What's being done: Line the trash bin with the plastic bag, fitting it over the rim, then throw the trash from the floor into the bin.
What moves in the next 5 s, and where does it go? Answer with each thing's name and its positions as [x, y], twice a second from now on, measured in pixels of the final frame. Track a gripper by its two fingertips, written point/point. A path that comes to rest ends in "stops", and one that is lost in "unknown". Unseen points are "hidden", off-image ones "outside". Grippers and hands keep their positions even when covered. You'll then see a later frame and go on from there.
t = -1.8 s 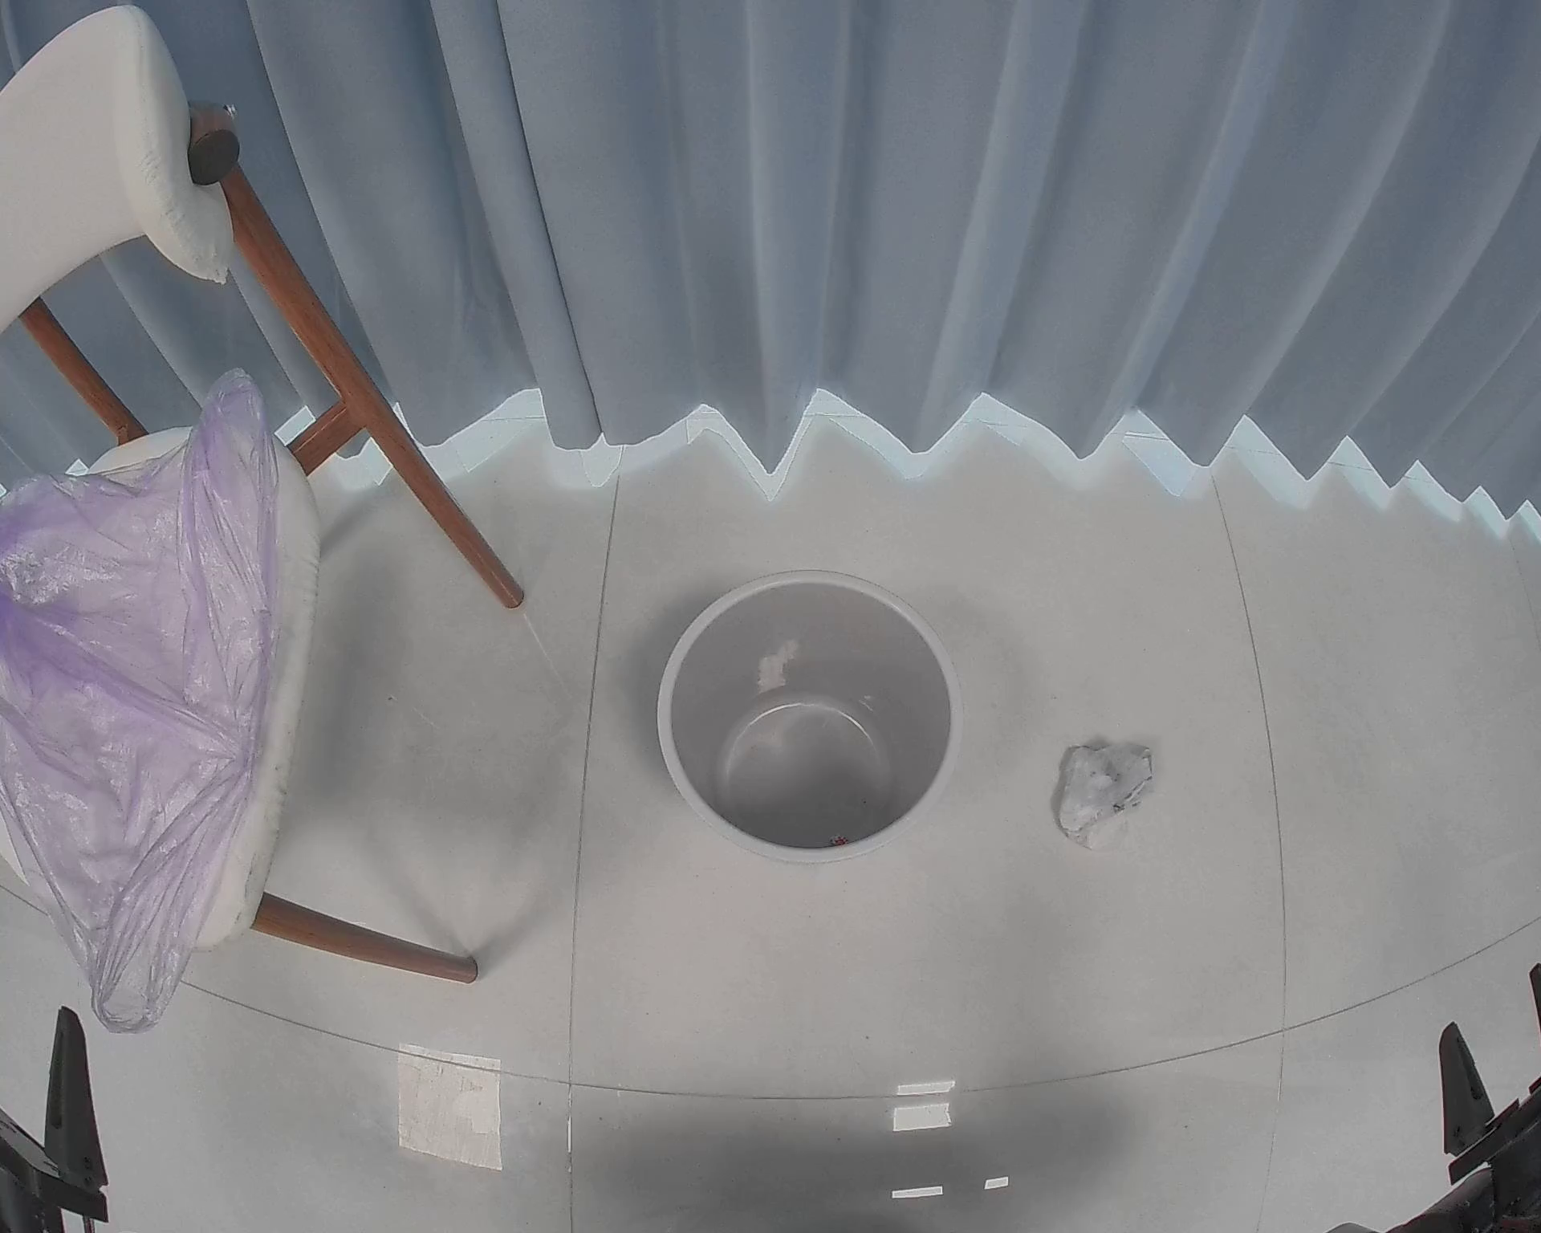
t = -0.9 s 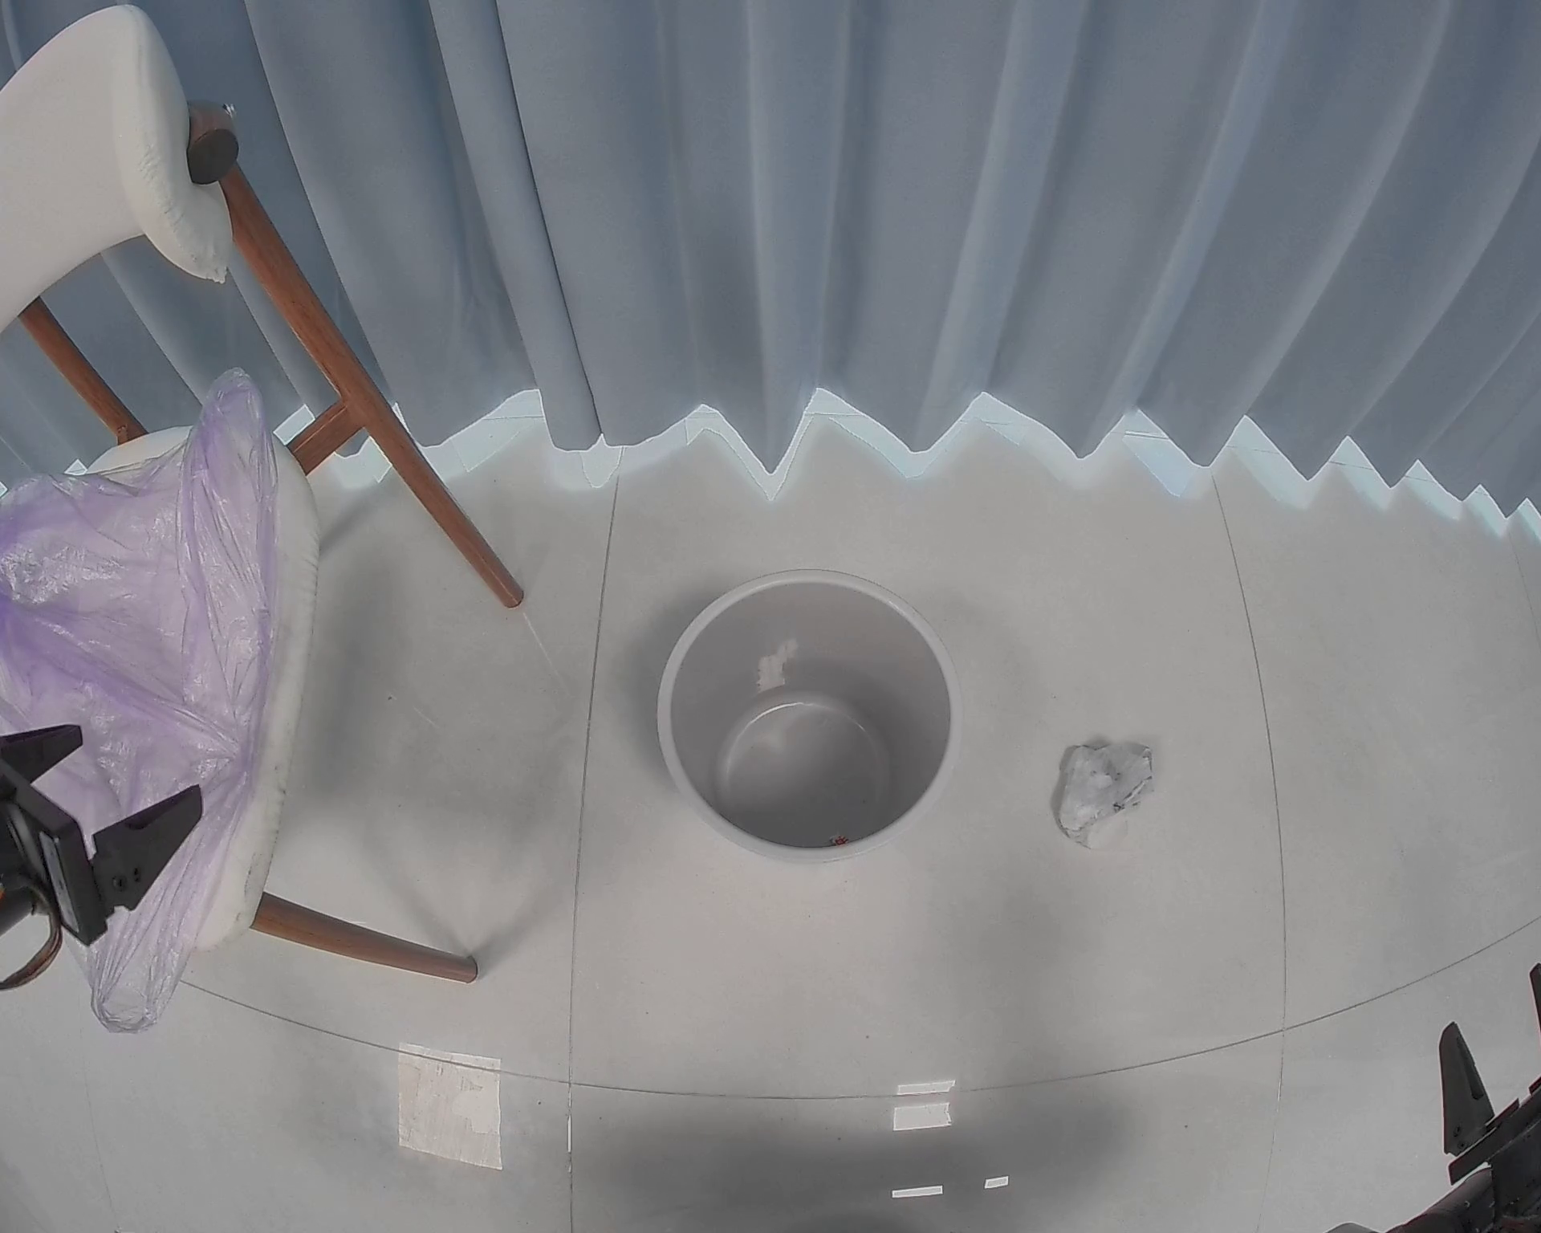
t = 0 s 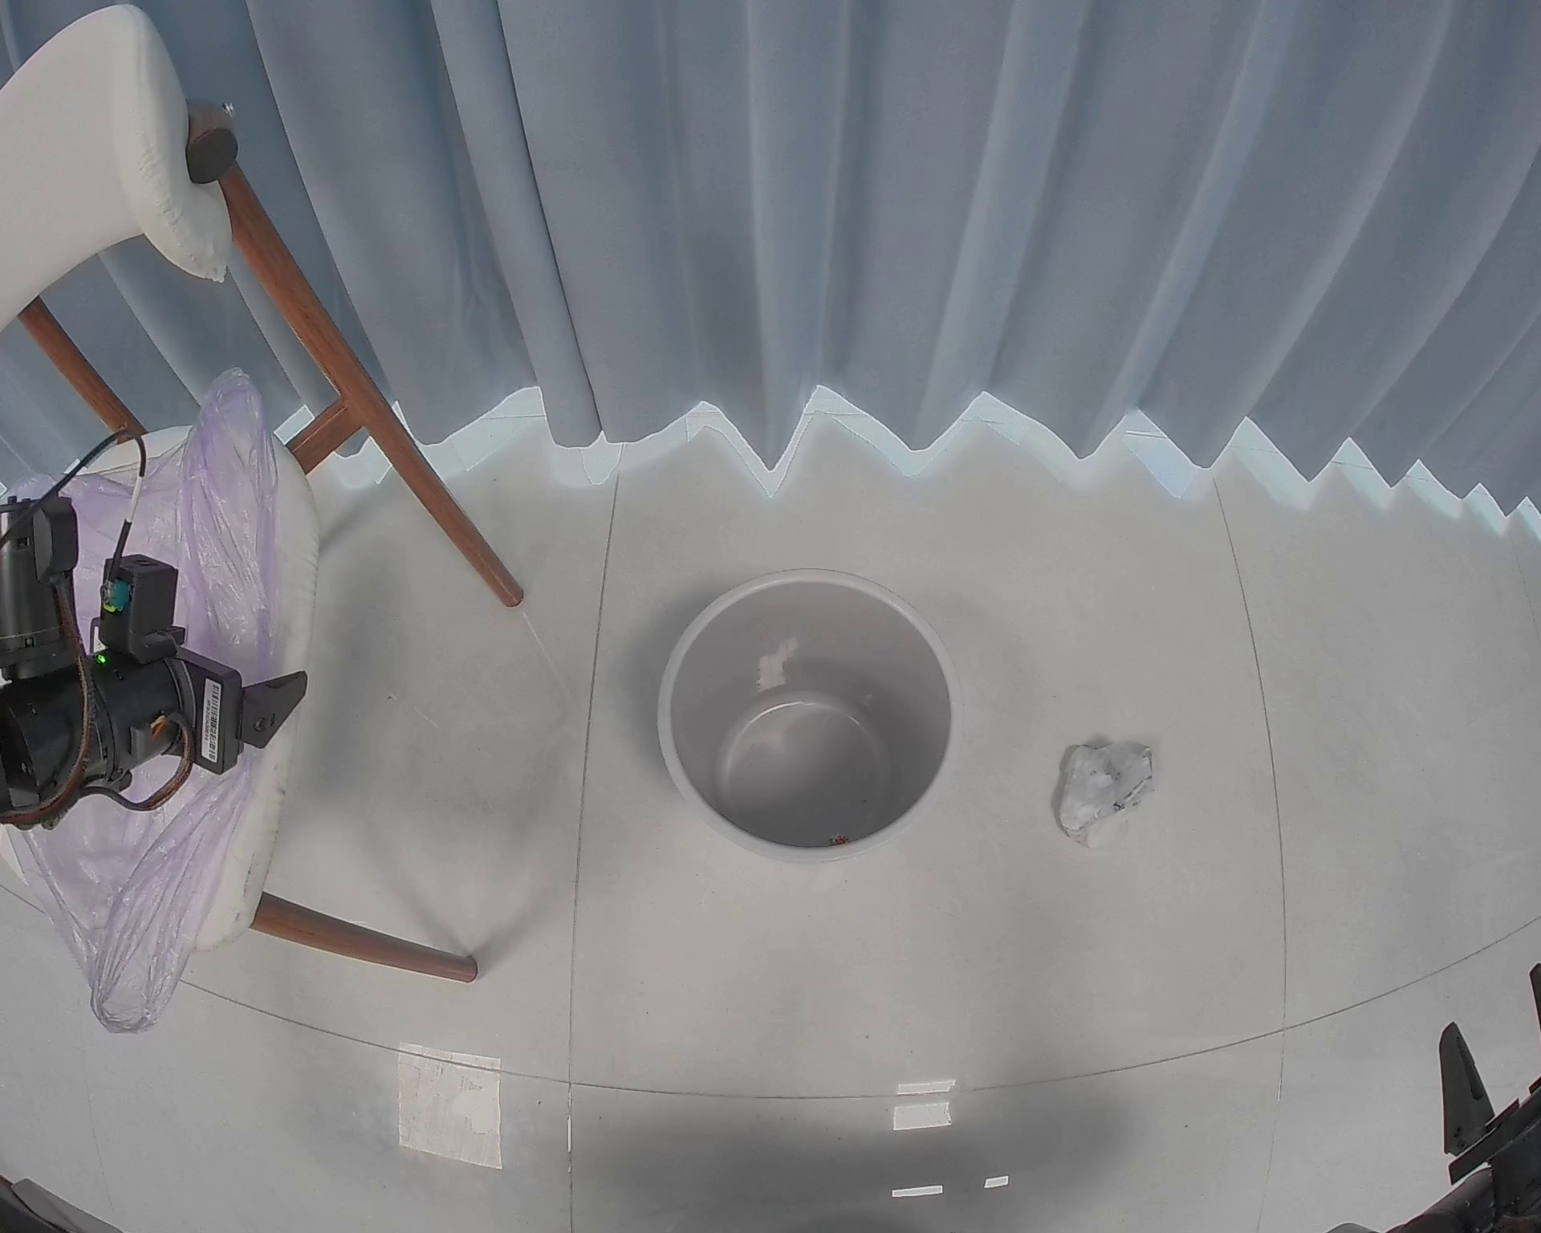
purple plastic bag: [137, 686] [142, 698] [171, 666] [248, 626] [389, 593] [610, 612] [626, 638] [642, 663] [657, 691] [667, 725] [674, 739]
robot's left gripper: [184, 636]/[297, 681] [235, 704]/[241, 707] [236, 641]/[243, 644] [312, 524]/[317, 523] [423, 315]/[424, 307] [691, 317]/[695, 310] [684, 487]/[687, 483] [578, 522]/[582, 521] [602, 633]/[606, 632] [648, 666]/[652, 665] [654, 667]/[658, 667]

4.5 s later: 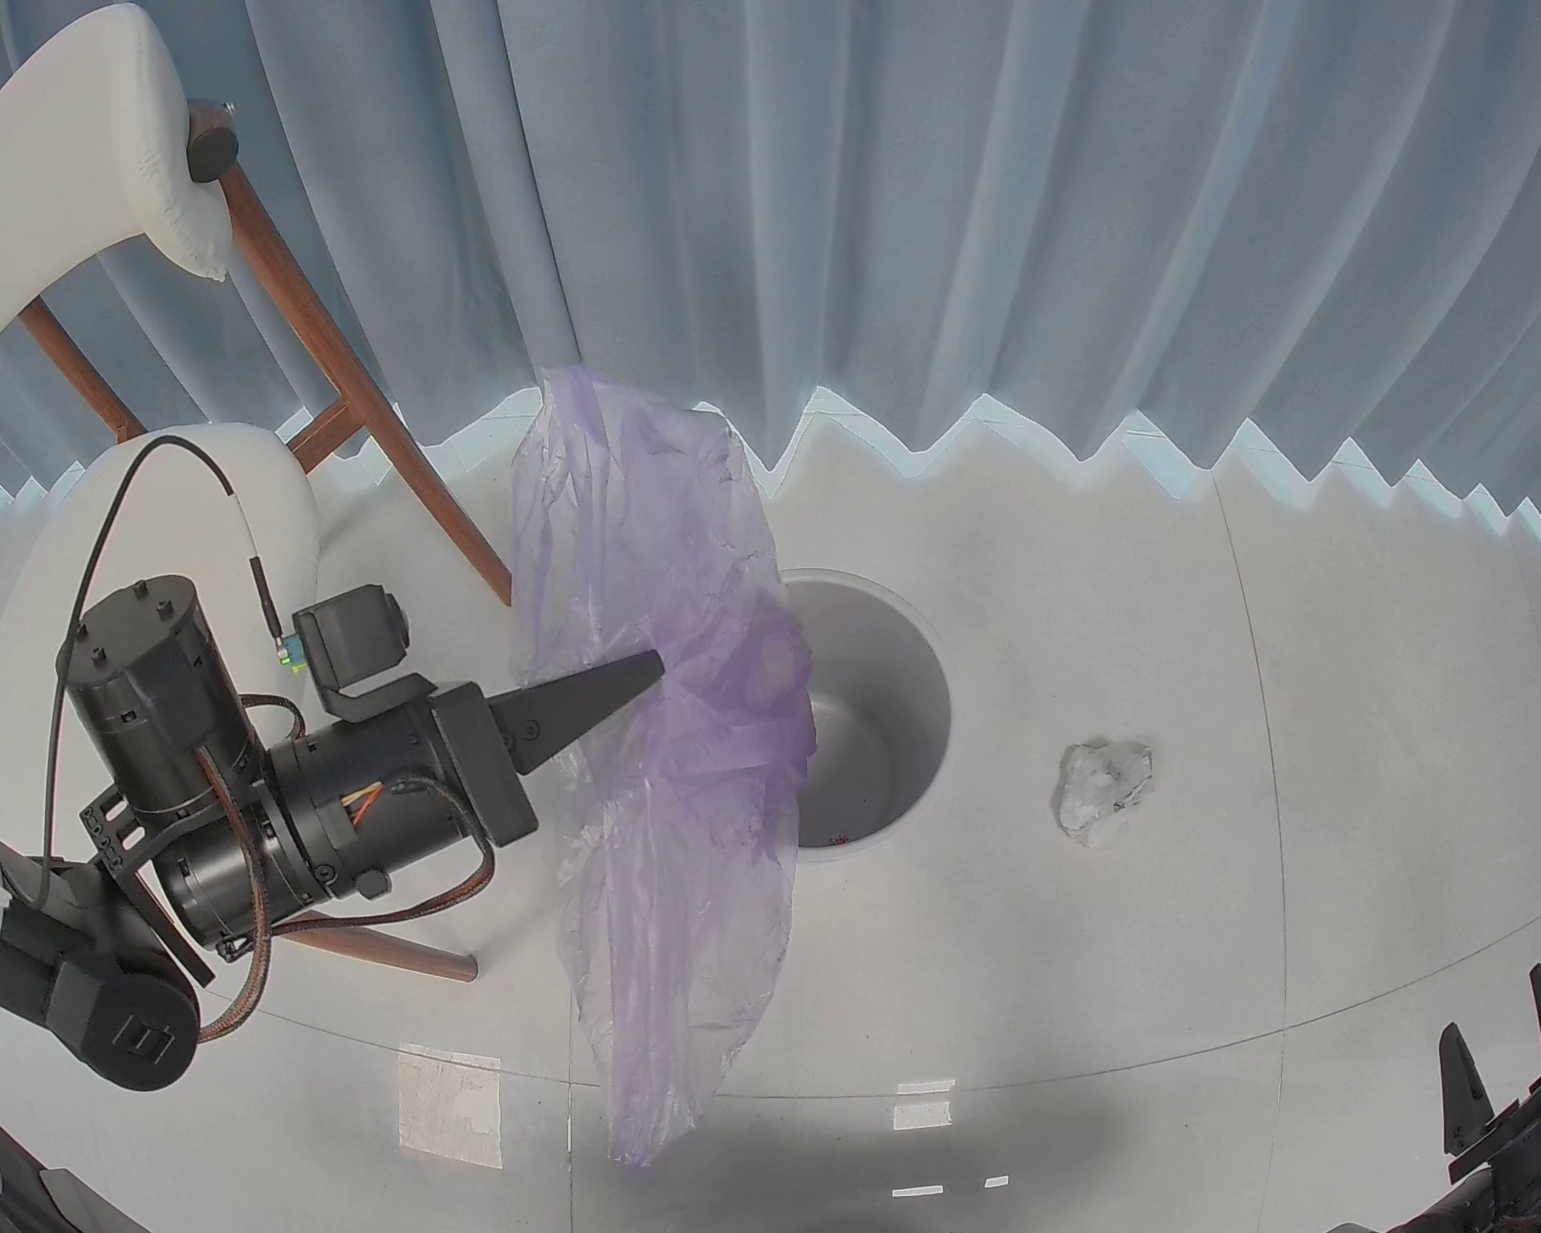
purple plastic bag: [667, 725] [674, 739] [681, 752] [689, 766] [675, 771] [681, 779] [691, 803] [706, 827] [737, 845] [753, 844] [762, 842]
robot's left gripper: [648, 666]/[652, 665] [654, 667]/[658, 667] [654, 671]/[658, 671] [657, 661]/[661, 661] [659, 647]/[663, 647] [659, 639]/[664, 639] [658, 646]/[663, 646] [692, 726]/[697, 728] [773, 818]/[780, 824] [781, 799]/[787, 800] [821, 827]/[827, 828]
robot's right gripper: [1452, 1030]/[1533, 977] [1452, 1030]/[1534, 977] [1452, 1030]/[1534, 977] [1452, 1030]/[1534, 977] [1452, 1030]/[1533, 977] [1452, 1030]/[1533, 977] [1452, 1030]/[1534, 977] [1452, 1030]/[1533, 977] [1452, 1030]/[1533, 977] [1441, 1042]/[1525, 979] outside

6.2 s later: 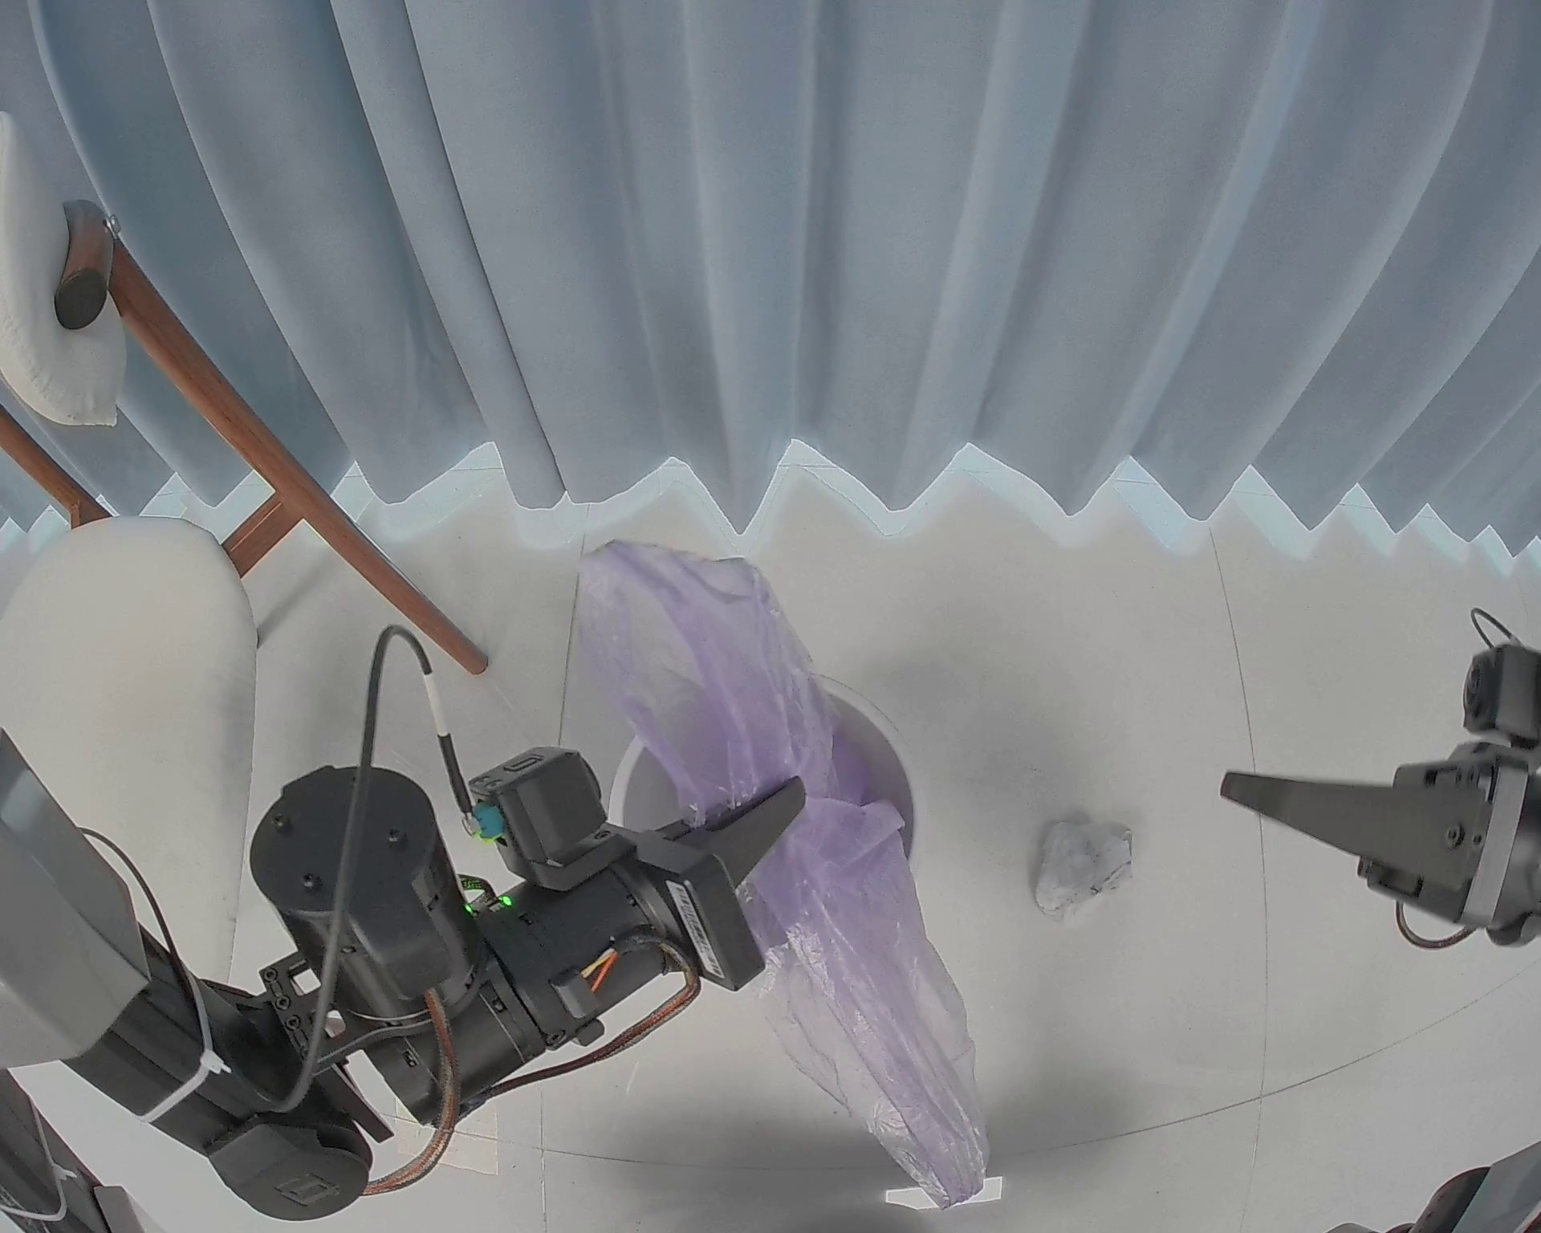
purple plastic bag: [797, 848] [776, 844] [755, 840] [757, 844] [775, 854] [792, 867] [800, 886] [801, 882] [803, 874] [804, 864] [781, 847]
robot's left gripper: [787, 789]/[794, 790] [835, 650]/[843, 651] [793, 774]/[799, 780] [761, 697]/[765, 707] [821, 862]/[822, 873] [852, 902]/[852, 912] [848, 918]/[848, 927] [851, 905]/[850, 915] [842, 875]/[842, 885] [829, 872]/[829, 881] [789, 802]/[790, 812]
robot's right gripper: [1267, 806]/[1232, 798] [1331, 628]/[1266, 678] [1350, 579]/[1318, 638] [1285, 676]/[1289, 716] [1120, 744]/[1180, 772] [964, 797]/[1067, 815] [915, 784]/[1033, 815] [907, 759]/[1027, 797] [921, 795]/[1039, 825] [973, 790]/[981, 791] [921, 701]/[927, 703]

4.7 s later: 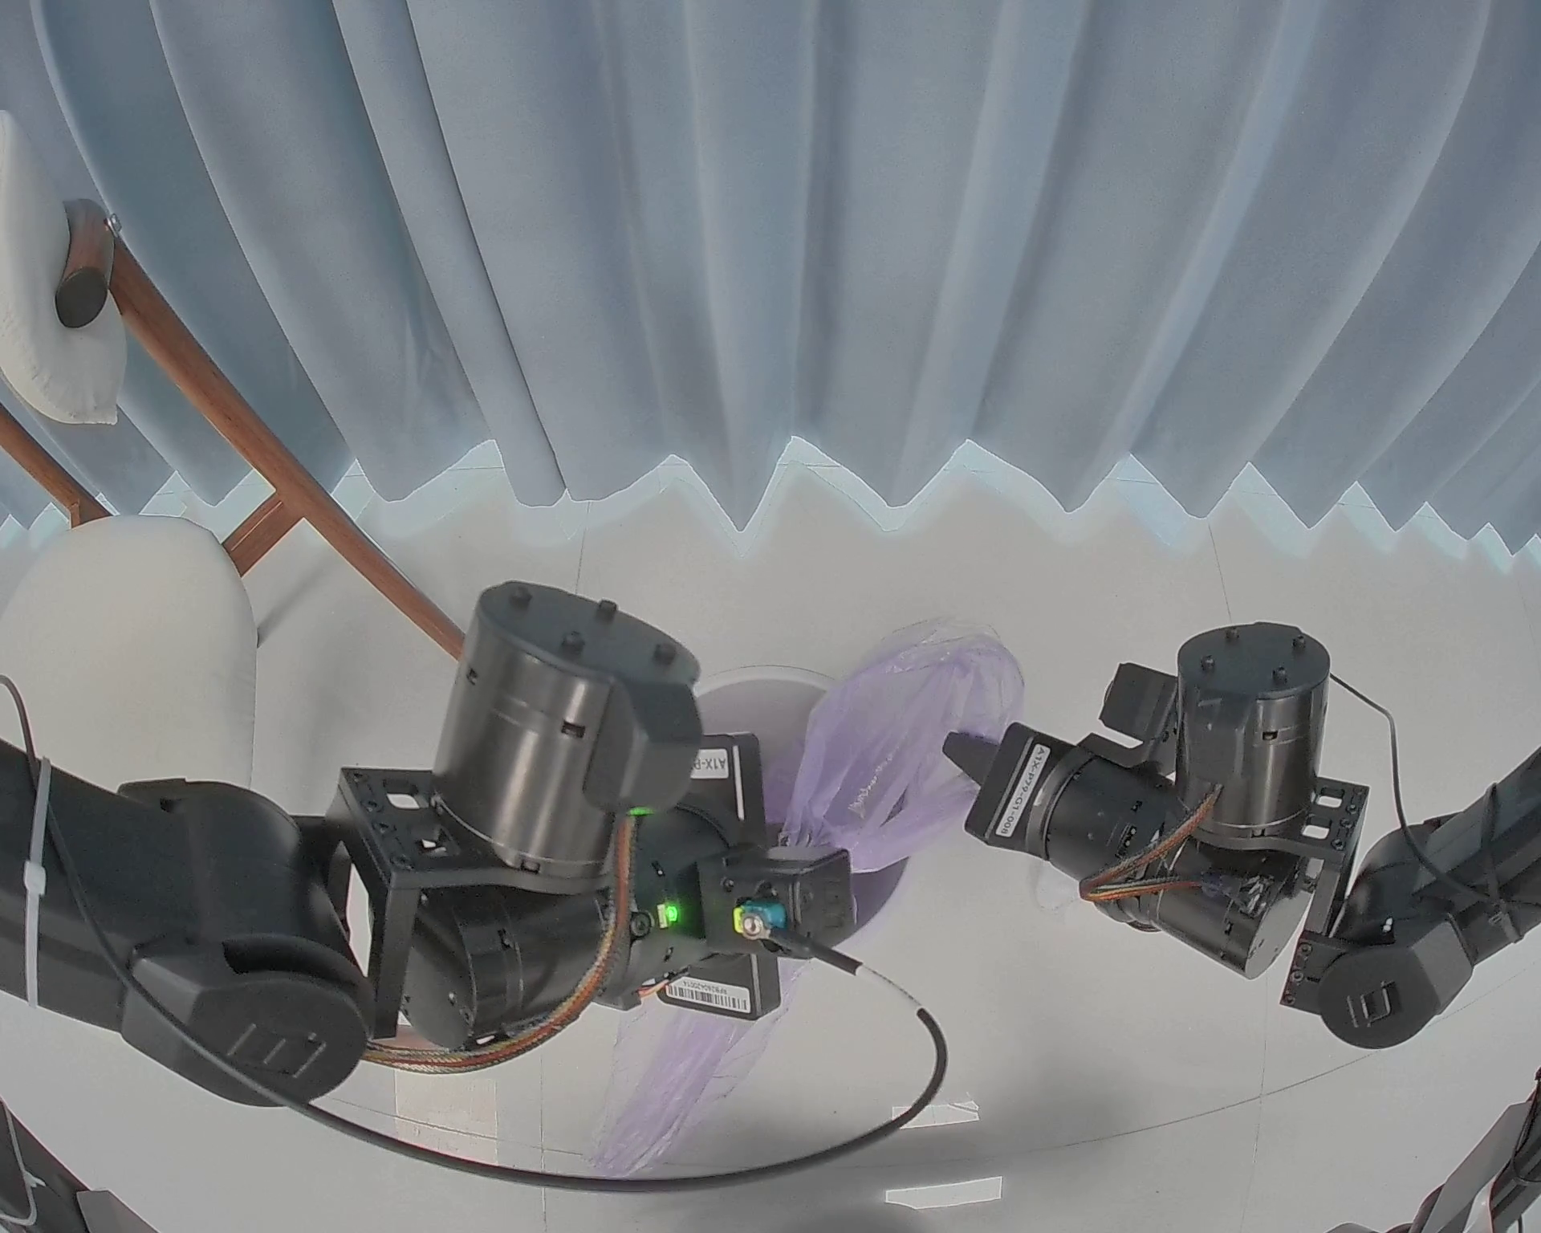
purple plastic bag: [804, 860] [769, 843] [749, 843] [746, 850] [751, 843] [742, 843] [737, 853] [736, 849] [738, 843] [741, 829] [744, 807]
robot's left gripper: [819, 836]/[819, 845] [746, 790]/[748, 800] [700, 740]/[713, 795] [631, 683]/[757, 834] [599, 714]/[758, 777] [437, 652]/[562, 649] [481, 773]/[599, 802] [513, 859]/[630, 893] [550, 870]/[665, 906] [627, 888]/[634, 890] [643, 787]/[649, 787]
robot's right gripper: [955, 750]/[962, 752] [886, 700]/[893, 701] [848, 697]/[855, 698] [898, 711]/[904, 712] [915, 701]/[920, 701] [918, 688]/[923, 689] [895, 713]/[900, 713] [906, 696]/[911, 696] [912, 687]/[917, 688] [913, 694]/[919, 694] [919, 665]/[924, 666]

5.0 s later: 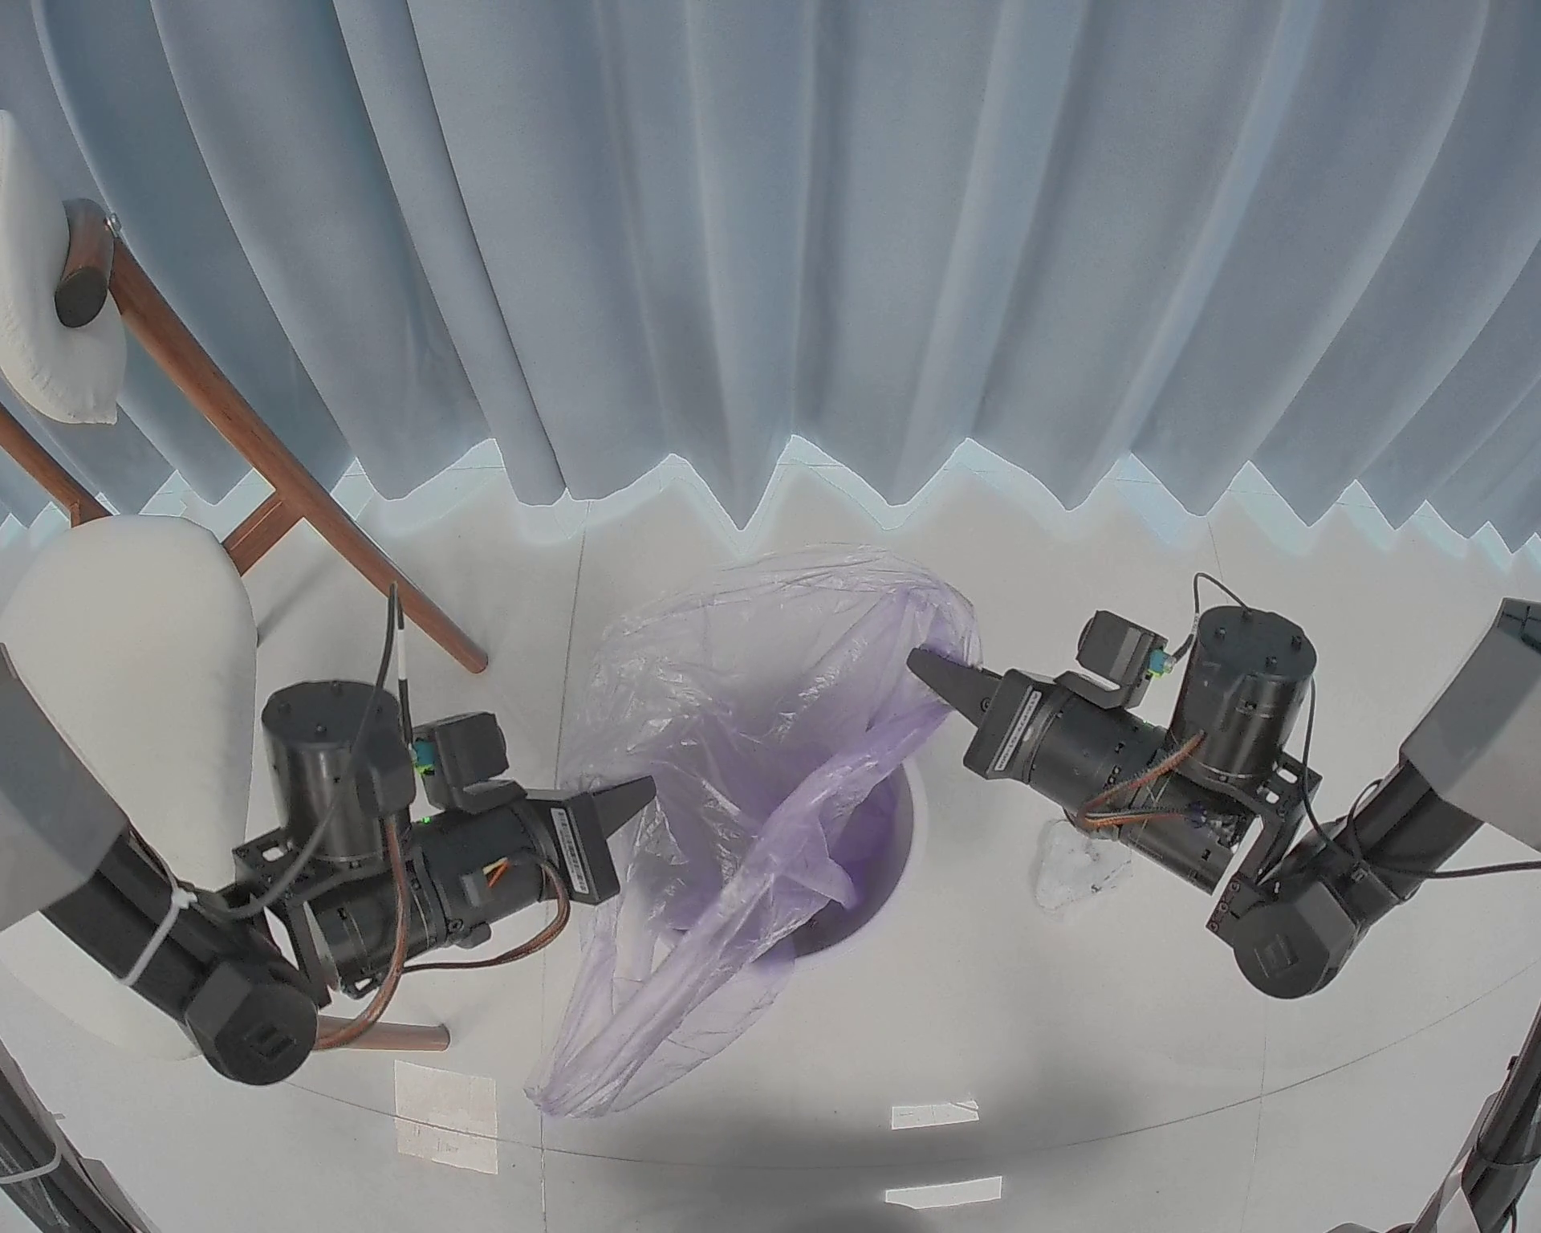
purple plastic bag: [744, 807] [730, 703] [759, 700] [762, 726] [768, 733] [774, 740] [773, 749] [774, 756] [782, 757] [782, 758] [787, 771]
robot's left gripper: [643, 787]/[649, 787] [636, 580]/[641, 579] [671, 630]/[676, 628] [648, 642]/[653, 641] [632, 640]/[637, 639] [602, 656]/[606, 655] [601, 701]/[605, 699] [596, 707]/[601, 706] [602, 694]/[607, 693] [608, 696]/[613, 695] [600, 707]/[604, 706]
robot's right gripper: [919, 665]/[924, 666] [929, 540]/[934, 542] [971, 565]/[975, 567] [969, 614]/[973, 615] [973, 622]/[977, 622] [961, 643]/[965, 644] [954, 650]/[998, 655] [1027, 629]/[1077, 655] [990, 637]/[1060, 693] [952, 687]/[957, 690] [1004, 728]/[1009, 731]

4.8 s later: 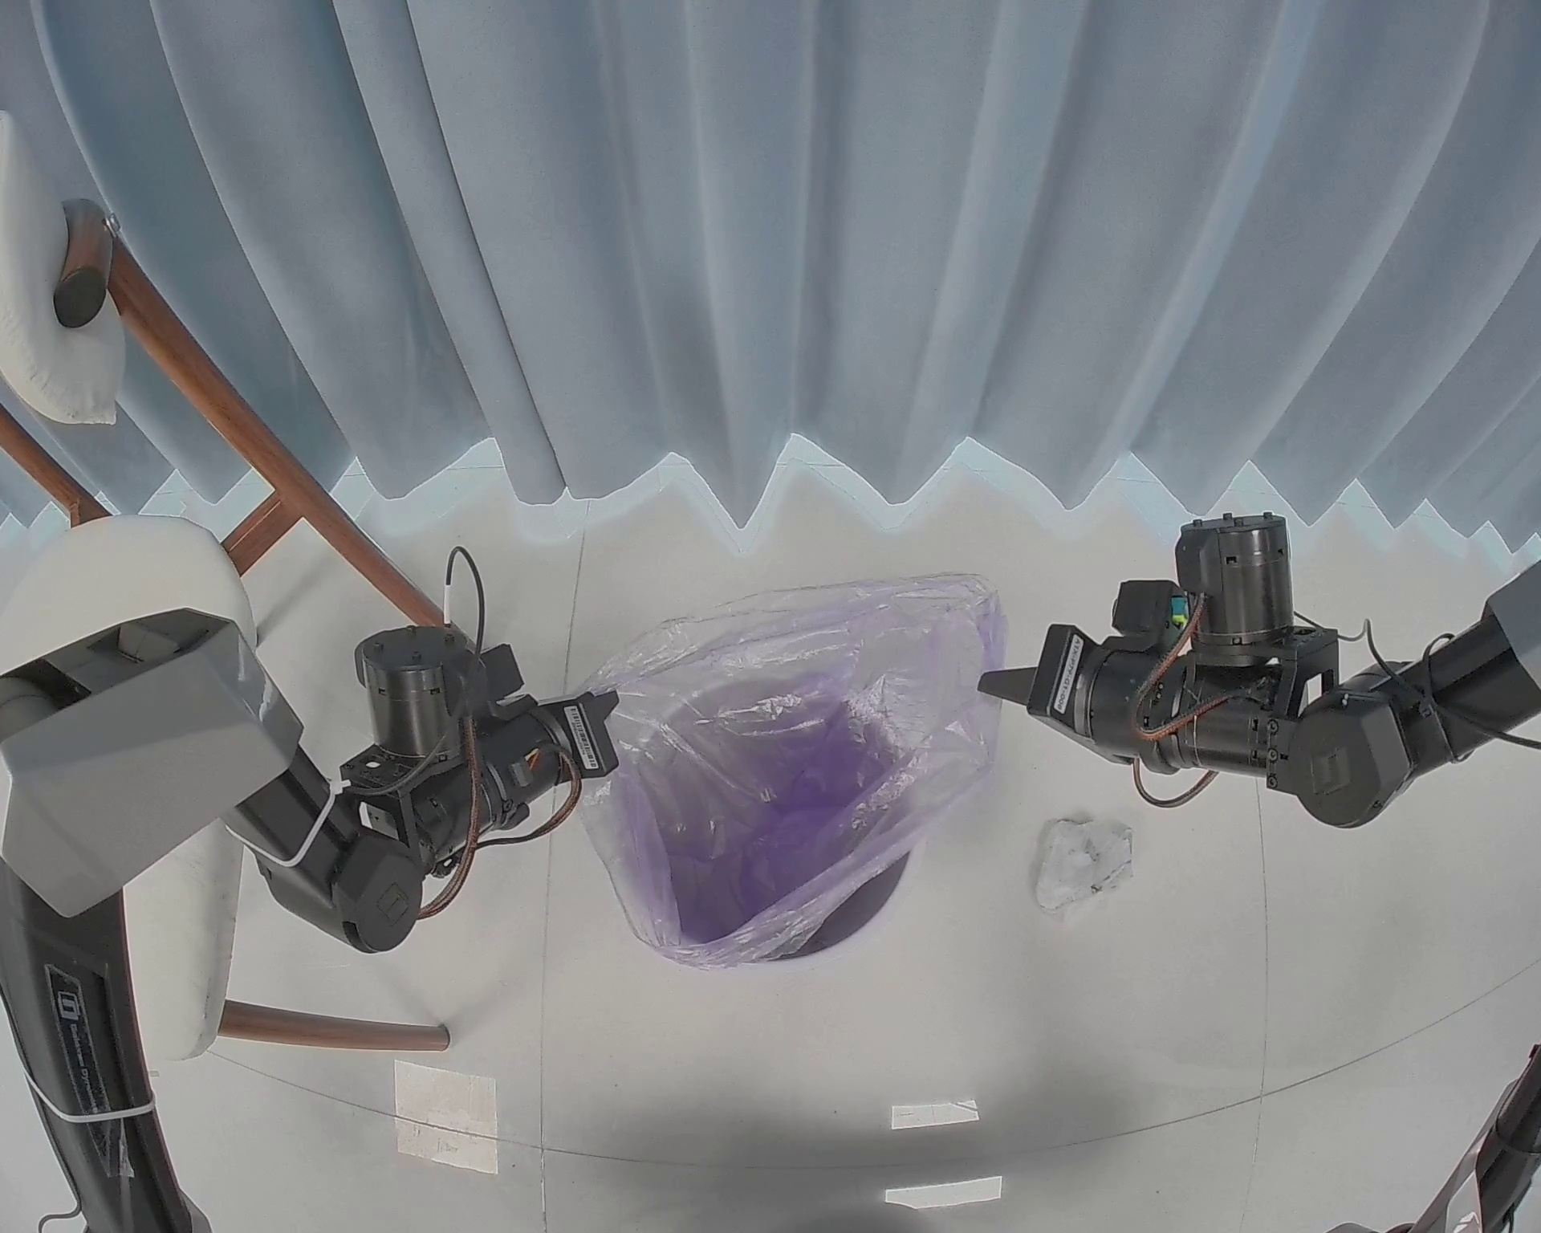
purple plastic bag: [785, 756] [790, 792] [751, 850] [761, 867] [757, 896] [755, 916] [763, 896] [771, 876] [770, 866] [760, 871] [756, 877]
robot's left gripper: [607, 696]/[611, 695] [563, 762]/[567, 761] [527, 810]/[532, 810] [554, 834]/[558, 835] [541, 897]/[545, 899] [531, 876]/[536, 877] [544, 848]/[549, 849] [567, 785]/[572, 787] [576, 745]/[581, 745] [553, 775]/[558, 776] [516, 804]/[596, 813]
robot's right gripper: [989, 689]/[994, 692] [1006, 810]/[1011, 812] [955, 928]/[960, 928] [967, 943]/[972, 944] [970, 993]/[975, 994] [994, 989]/[999, 989] [1008, 935]/[1013, 936] [1020, 831]/[1025, 831] [1003, 786]/[1041, 794] [976, 833]/[1063, 788] [937, 830]/[1017, 743]

